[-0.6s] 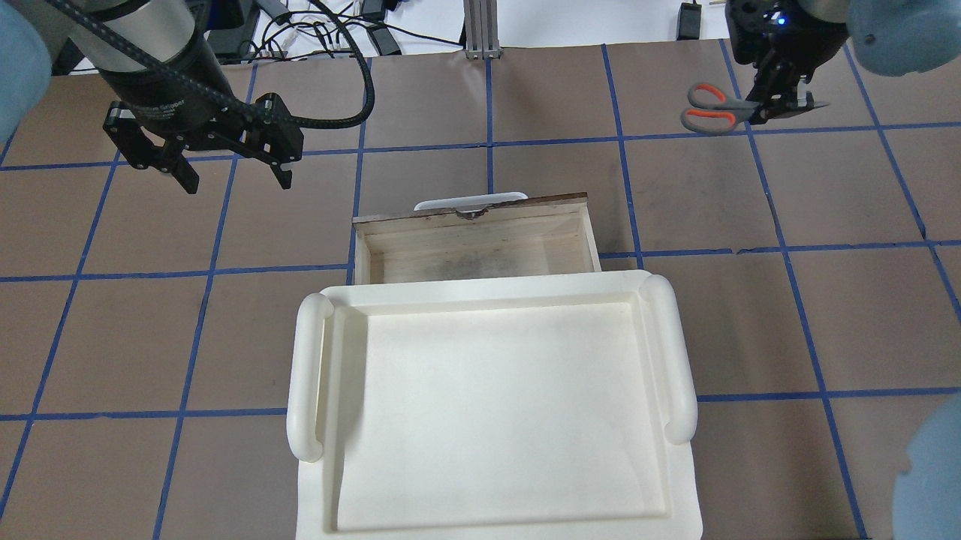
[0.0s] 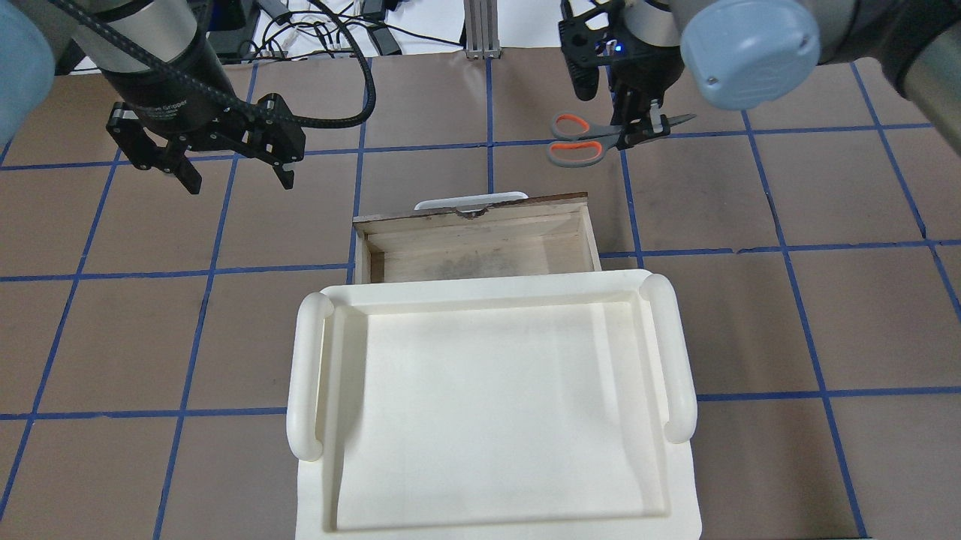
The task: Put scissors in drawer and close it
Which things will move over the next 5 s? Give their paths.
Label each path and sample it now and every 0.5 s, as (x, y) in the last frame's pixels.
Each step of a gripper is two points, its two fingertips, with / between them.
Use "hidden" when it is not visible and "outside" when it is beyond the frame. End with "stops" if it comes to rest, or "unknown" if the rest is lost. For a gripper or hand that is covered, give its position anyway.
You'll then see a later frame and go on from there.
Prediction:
orange and grey scissors: (610, 137) (551, 174) (493, 211) (464, 235) (464, 246) (463, 254) (464, 261) (466, 267) stops
robot's left gripper: (203, 189)/(288, 183) (201, 189)/(286, 183) (200, 189)/(286, 183) (200, 189)/(285, 183) (200, 189)/(285, 183) (200, 189)/(285, 183) (200, 189)/(286, 183) (201, 189)/(286, 183) (235, 167)/(314, 155) (350, 149)/(417, 132) (412, 157)/(471, 142)
robot's right gripper: (627, 143)/(621, 126) (542, 184)/(534, 167) (499, 220)/(491, 204) (481, 242)/(474, 226) (483, 256)/(478, 240) (481, 265)/(478, 248) (479, 267)/(475, 249) (478, 274)/(474, 222) (475, 235)/(513, 185) (558, 158)/(623, 134) (624, 131)/(696, 116)

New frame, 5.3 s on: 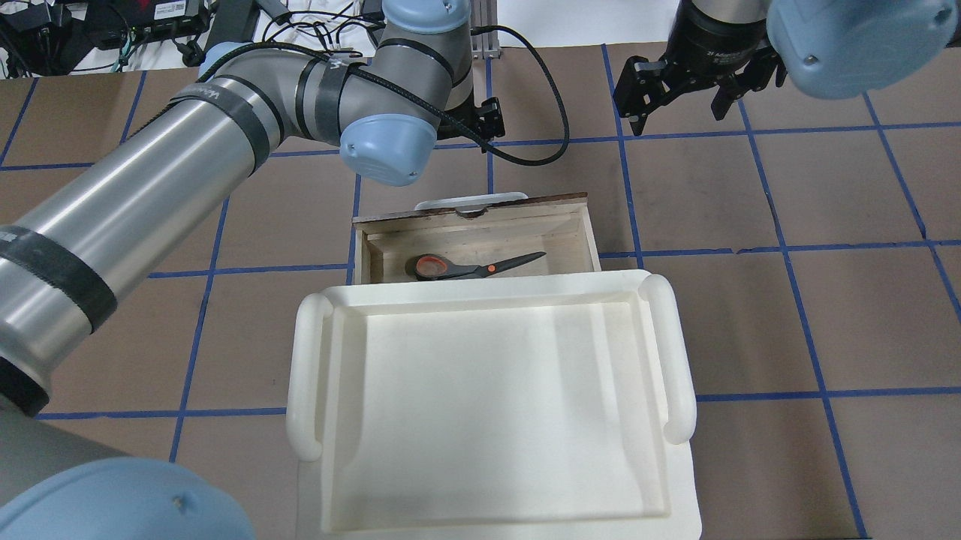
wooden drawer with white handle: (475, 249) (475, 249) (475, 249) (478, 269) (479, 290) (480, 316) hidden hidden hidden hidden hidden
robot's left gripper: (421, 156)/(478, 144) (429, 175)/(483, 171) (433, 196)/(486, 191) (443, 218)/(500, 210) (446, 239)/(506, 233) (444, 264)/(505, 257) (441, 289)/(503, 282) (434, 251)/(497, 245) (366, 184)/(439, 180) (271, 213)/(349, 204) (220, 173)/(300, 162)
robot's right gripper: (638, 128)/(712, 113) (639, 125)/(717, 116) (641, 126)/(720, 118) (632, 129)/(711, 123) (632, 135)/(711, 130) (634, 137)/(713, 132) (635, 137)/(714, 132) (641, 136)/(721, 131) stops

